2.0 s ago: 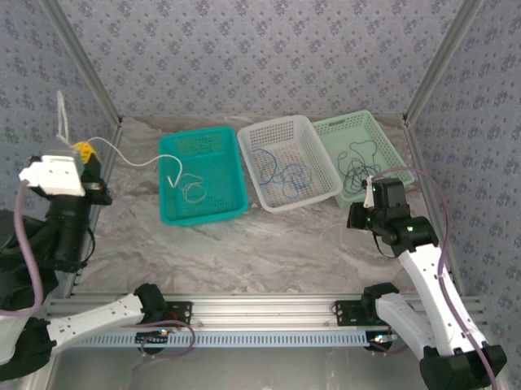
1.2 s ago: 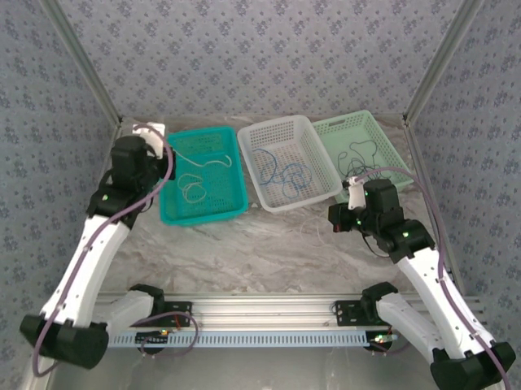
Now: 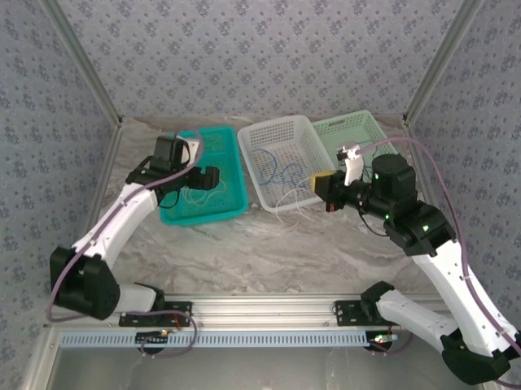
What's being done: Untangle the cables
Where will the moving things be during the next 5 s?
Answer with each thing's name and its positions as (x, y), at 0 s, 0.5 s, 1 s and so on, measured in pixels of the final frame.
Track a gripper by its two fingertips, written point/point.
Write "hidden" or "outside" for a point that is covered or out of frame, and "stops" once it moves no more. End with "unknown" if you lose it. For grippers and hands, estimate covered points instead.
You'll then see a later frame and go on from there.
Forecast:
white cable: (294, 202) (275, 179) (262, 178) (255, 175) (240, 164) (230, 147) (225, 139) (225, 138) (225, 137) (220, 132) (215, 126)
robot's left gripper: (187, 171)/(214, 175) (228, 169)/(247, 181) (248, 185)/(261, 194) (252, 183)/(252, 183) (237, 153)/(237, 154) (209, 121)/(210, 122) (206, 110)/(207, 110) (212, 114)/(212, 114) (213, 114)/(213, 115) (203, 114)/(203, 115) (184, 122)/(185, 122)
robot's right gripper: (312, 179)/(313, 179) (287, 155)/(288, 155) (275, 153)/(275, 152) (272, 158)/(273, 157) (292, 189)/(309, 173) (296, 192)/(315, 177) (301, 193)/(320, 181) (261, 208)/(279, 194) (233, 185)/(252, 170) (243, 170)/(244, 169) (258, 146)/(259, 146)

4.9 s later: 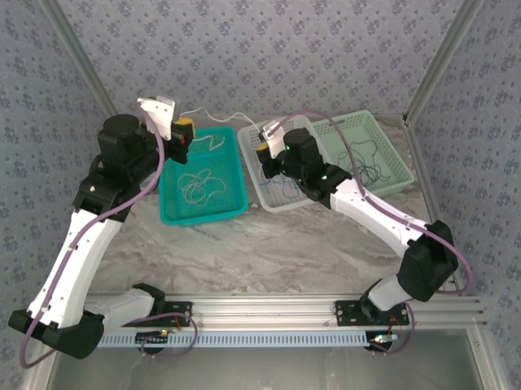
white cable: (207, 187) (207, 187) (207, 187) (207, 188) (207, 189) (207, 189) (207, 189) (206, 189) (204, 190) (203, 190) (196, 192)
white cable: (217, 126) (208, 128) (200, 176) (203, 184) (206, 191) (208, 194) (208, 194) (207, 194) (204, 195) (203, 195) (196, 196)
teal plastic basket: (202, 175) (202, 175) (202, 175) (202, 175) (202, 175) (202, 175) (202, 175) (201, 176) (199, 176) (197, 177) (189, 179)
white plastic basket: (288, 163) (288, 163) (288, 163) (291, 164) (293, 164) (296, 165) (298, 165) (296, 165) (280, 163) stops
light green plastic basket: (358, 158) (358, 158) (358, 158) (360, 157) (361, 156) (363, 156) stops
robot's left gripper: (190, 122)/(191, 122) (165, 117)/(166, 117) (181, 149)/(184, 149) (167, 157)/(197, 155) (174, 170)/(201, 170) (173, 170)/(200, 172) (173, 169)/(201, 171) (174, 168)/(201, 170) (174, 170)/(201, 172) (175, 172)/(202, 175) (162, 175)/(189, 177)
robot's right gripper: (259, 149)/(260, 149) (232, 146)/(233, 146) (211, 183)/(225, 177) (244, 158)/(269, 145) (331, 167)/(357, 165) (345, 168)/(369, 170) (354, 161)/(378, 165) (349, 164)/(369, 167) (331, 171)/(349, 172) (354, 167)/(372, 171) (330, 178)/(344, 182)

